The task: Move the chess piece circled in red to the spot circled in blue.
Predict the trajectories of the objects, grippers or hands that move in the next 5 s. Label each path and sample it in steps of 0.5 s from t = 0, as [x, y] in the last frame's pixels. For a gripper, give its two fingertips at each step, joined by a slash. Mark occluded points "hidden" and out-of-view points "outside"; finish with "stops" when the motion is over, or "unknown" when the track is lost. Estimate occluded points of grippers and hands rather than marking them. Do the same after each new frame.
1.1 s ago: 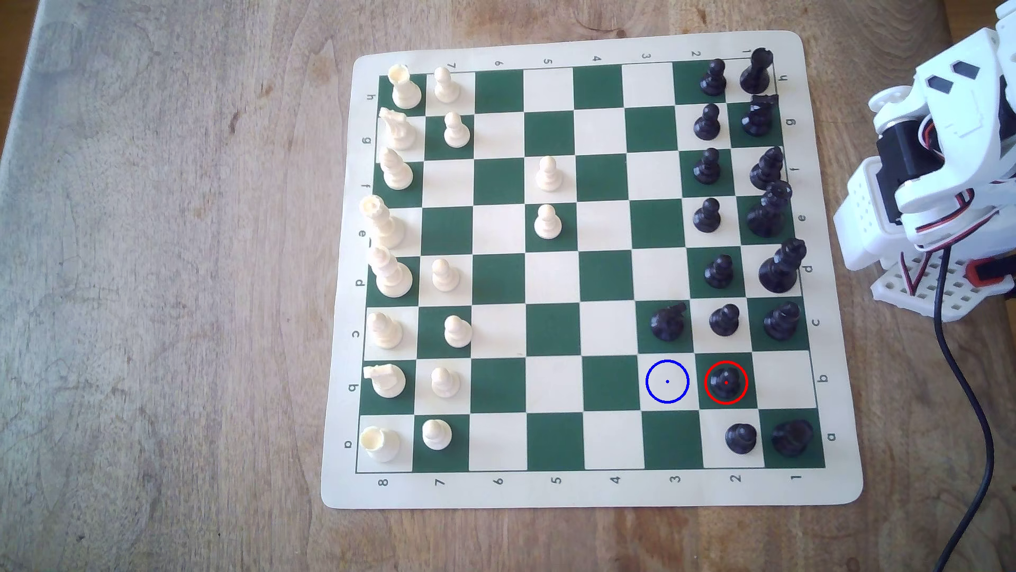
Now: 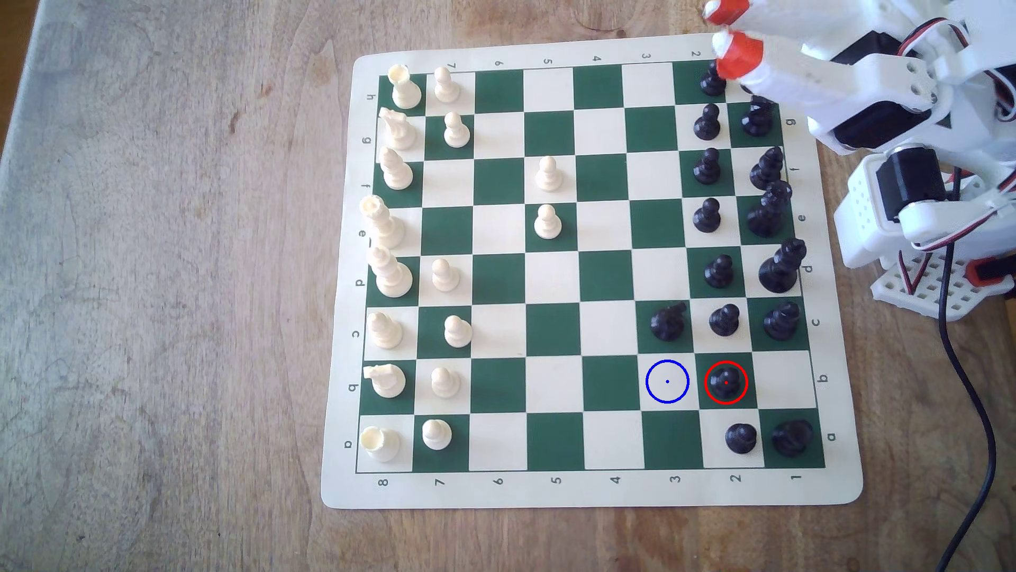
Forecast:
gripper: [694, 18]/[695, 32] [713, 238]/[734, 273] [785, 274]/[818, 304] [765, 281]/[791, 308] [756, 336]/[782, 361] [735, 361]/[753, 378] [724, 361]/[744, 382] [711, 372]/[732, 393] [715, 366]/[734, 386] [720, 373]/[737, 391] [718, 375]/[729, 387]

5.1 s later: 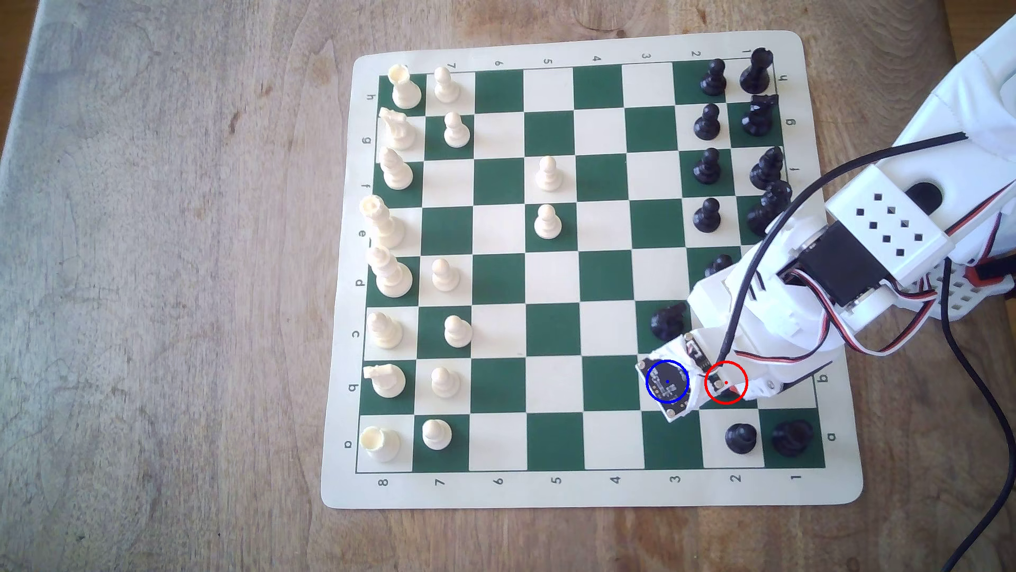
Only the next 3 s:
black pawn: [726, 381] [710, 382] [694, 383] [680, 379] [671, 377] stops
gripper: [718, 375]/[728, 386] [723, 372]/[731, 380] [698, 380]/[705, 389] [664, 371]/[670, 380] [666, 371]/[672, 380] [667, 371]/[680, 390] [683, 336]/[712, 380]

